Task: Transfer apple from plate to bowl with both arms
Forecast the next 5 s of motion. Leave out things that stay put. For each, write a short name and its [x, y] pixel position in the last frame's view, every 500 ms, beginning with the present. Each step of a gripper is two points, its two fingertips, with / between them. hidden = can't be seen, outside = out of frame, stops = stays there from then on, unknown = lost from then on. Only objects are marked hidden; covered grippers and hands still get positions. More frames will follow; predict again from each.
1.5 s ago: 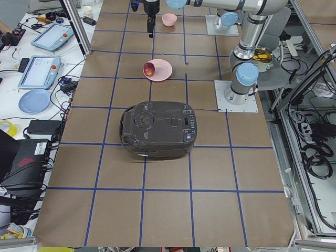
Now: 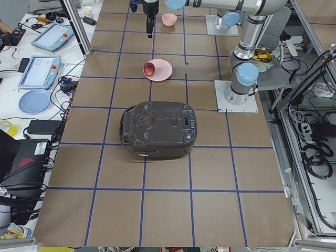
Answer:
robot's left gripper: [150, 39]/[152, 28] [150, 39]/[152, 28] [150, 38]/[152, 28] [150, 38]/[152, 27] [151, 38]/[152, 27] [149, 39]/[151, 29] [148, 48]/[149, 40] [152, 59]/[152, 51] [150, 67]/[150, 58] [148, 73]/[148, 65] [149, 76]/[149, 68]
robot's right gripper: outside outside outside outside outside outside [166, 12]/[168, 5] [170, 19]/[171, 12] [170, 21]/[171, 16] [170, 18]/[170, 18] [167, 19]/[167, 19]

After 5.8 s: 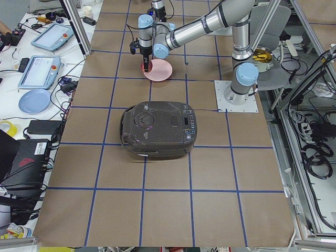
red apple: [146, 66] [149, 58] [151, 49] [153, 40] [160, 36] [166, 32] [167, 34] [167, 35] stops
robot's left gripper: [146, 72]/[147, 65] [147, 67]/[148, 61] [149, 59]/[150, 52] [153, 48]/[153, 41] [161, 35]/[160, 28] [165, 38]/[165, 33] [166, 40]/[166, 34] [167, 42]/[167, 36] [167, 39]/[166, 32] [164, 38]/[163, 31] [156, 41]/[157, 32]
robot's right gripper: [166, 35]/[166, 35] [170, 37]/[170, 36] [169, 36]/[170, 33] [162, 16]/[165, 9] outside outside stops

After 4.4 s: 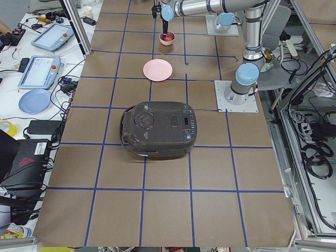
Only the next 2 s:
robot's left gripper: [165, 38]/[164, 30] [157, 40]/[158, 32] [154, 44]/[154, 34] [153, 39]/[153, 29] [155, 39]/[156, 28]

